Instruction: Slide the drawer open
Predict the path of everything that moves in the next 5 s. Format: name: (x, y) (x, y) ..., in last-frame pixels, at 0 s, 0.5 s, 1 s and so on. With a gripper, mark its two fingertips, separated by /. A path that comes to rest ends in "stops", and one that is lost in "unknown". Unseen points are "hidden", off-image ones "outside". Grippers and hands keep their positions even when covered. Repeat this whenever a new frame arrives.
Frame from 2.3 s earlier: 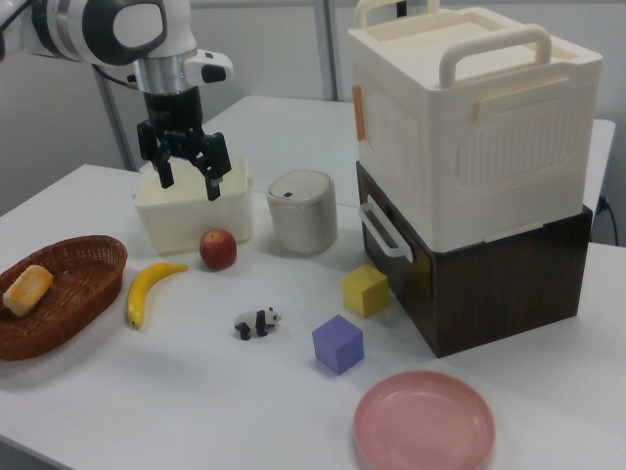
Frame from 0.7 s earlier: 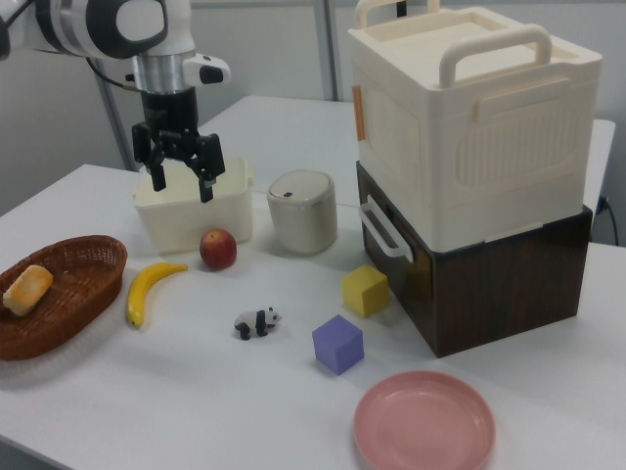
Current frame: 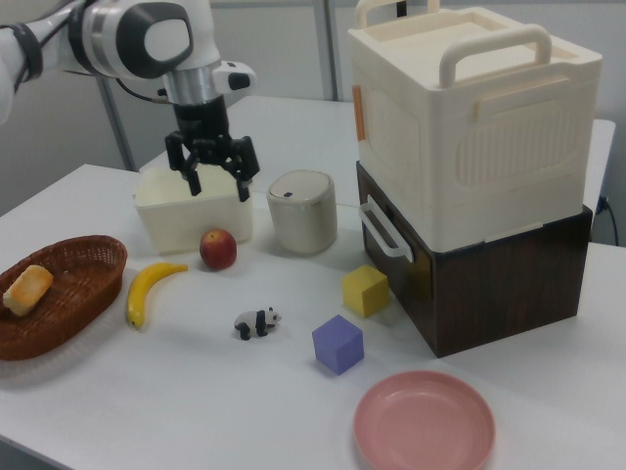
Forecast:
gripper: (243, 200)/(198, 195) (299, 183)/(249, 190) (340, 199)/(295, 213) (356, 206)/(312, 222) (374, 215)/(330, 231) (375, 213)/(331, 230) (377, 225)/(333, 243) (377, 229)/(334, 249) (380, 224)/(336, 244) stops

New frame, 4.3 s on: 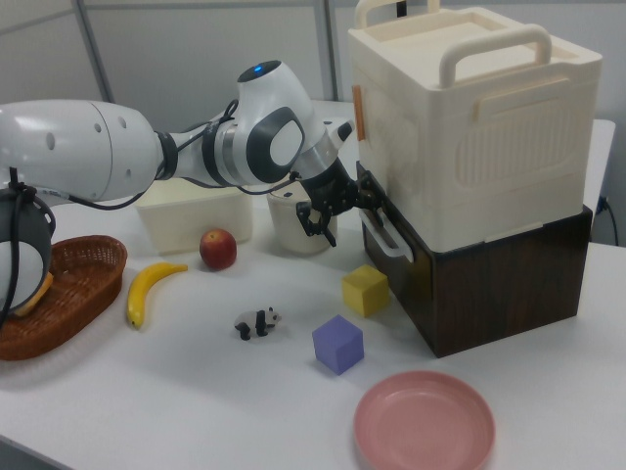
wooden drawer with white handle: (435, 225) (435, 225) (435, 225) (433, 226) (430, 227) (428, 228) (427, 228) (425, 228) (415, 231) (405, 234) (392, 237)
gripper: (380, 224)/(336, 243) (380, 221)/(337, 241) (378, 223)/(342, 240) (374, 228)/(353, 238) (370, 230)/(357, 236) (369, 230)/(359, 235) (367, 229)/(358, 233) (365, 230)/(357, 234) (356, 232)/(348, 236) (342, 235)/(334, 239) (326, 240)/(319, 244)

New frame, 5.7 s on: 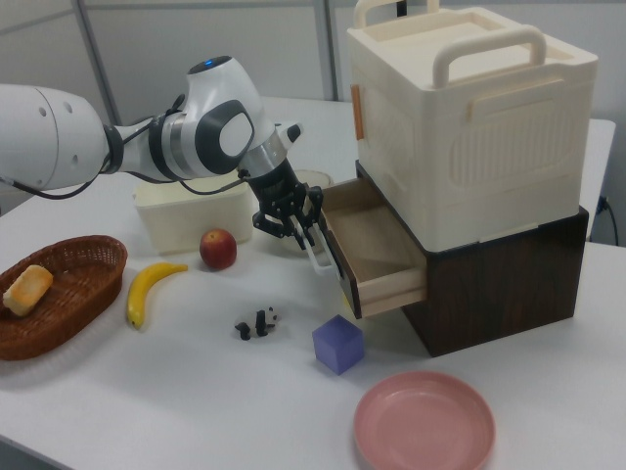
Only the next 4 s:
gripper: (311, 244)/(305, 247) (311, 244)/(304, 247) (307, 234)/(278, 246) (303, 231)/(269, 243) (259, 212)/(212, 215) (215, 200)/(178, 194) (220, 198)/(184, 186) (218, 195)/(180, 184) (217, 194)/(180, 183)

